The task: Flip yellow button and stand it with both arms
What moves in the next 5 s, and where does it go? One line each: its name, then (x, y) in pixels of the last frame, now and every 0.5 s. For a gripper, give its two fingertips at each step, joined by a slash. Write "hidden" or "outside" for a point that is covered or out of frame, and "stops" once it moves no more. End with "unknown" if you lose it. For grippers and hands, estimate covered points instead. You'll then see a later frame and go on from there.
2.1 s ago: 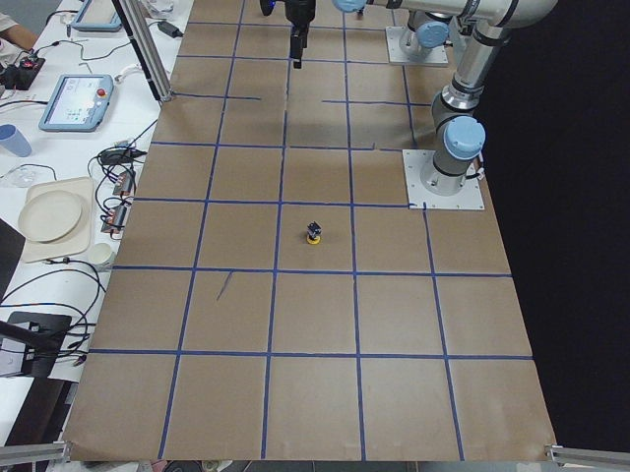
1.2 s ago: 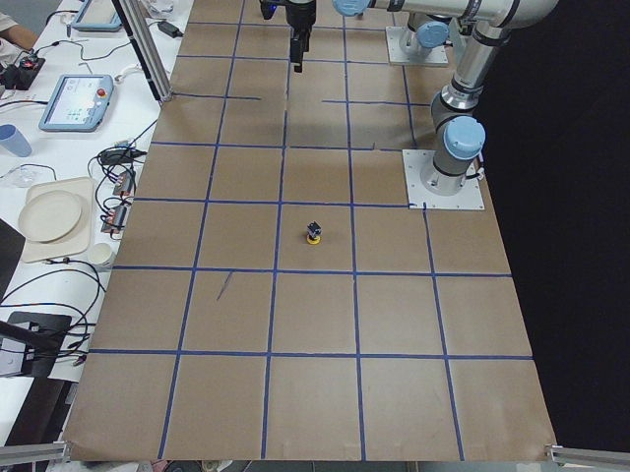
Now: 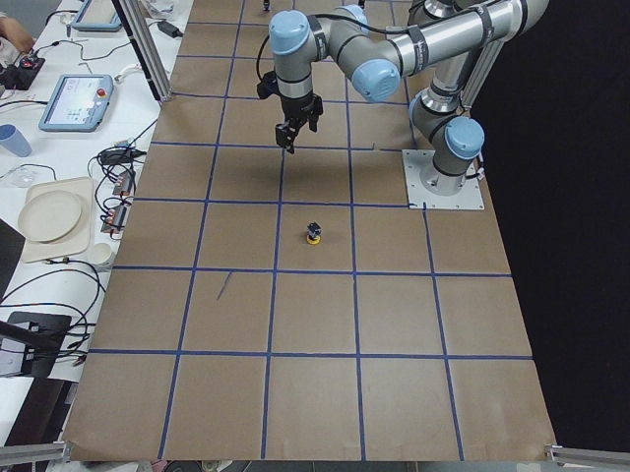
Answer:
yellow push button with black body: (314, 233) (314, 233) (314, 233) (314, 233) (314, 233) (313, 232) (312, 230) (311, 228) (302, 170) (292, 99) hidden
robot's left gripper: (293, 153)/(313, 133) (299, 198)/(320, 181) (305, 220)/(329, 204) (305, 229)/(329, 215) (305, 235)/(328, 221) (306, 236)/(326, 223) (309, 236)/(324, 226) (312, 231)/(319, 225) (304, 193)/(311, 187) (289, 112)/(296, 105) (281, 31)/(289, 24)

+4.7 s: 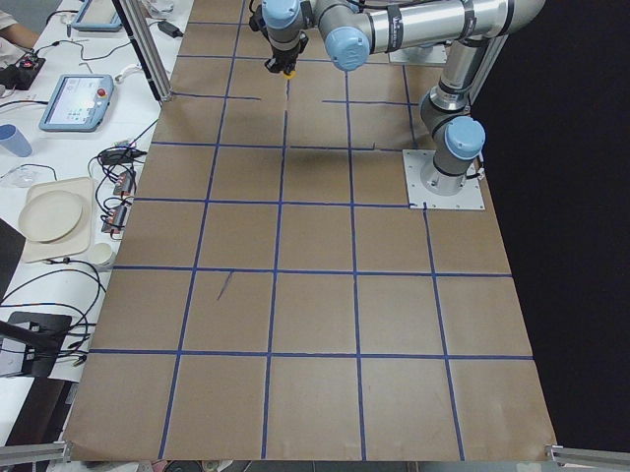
robot's left gripper: (285, 76)/(292, 69) (284, 3)/outside outside outside outside outside outside outside outside outside outside

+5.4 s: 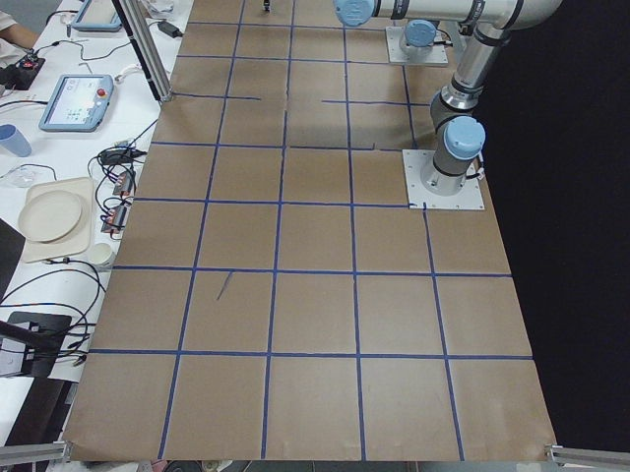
robot's left gripper: outside outside outside (299, 28)/outside (296, 53)/(298, 30) (294, 62)/(295, 41) (295, 64)/(296, 44) (295, 64)/(297, 44) (295, 66)/(296, 47) stops
robot's right gripper: outside outside outside outside outside outside (311, 0)/outside (311, 3)/outside stops

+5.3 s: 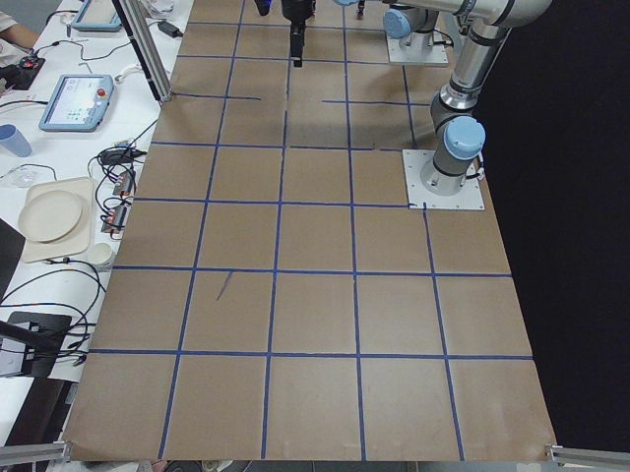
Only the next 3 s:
robot's right gripper: (312, 7)/(310, 1) outside outside outside outside outside outside

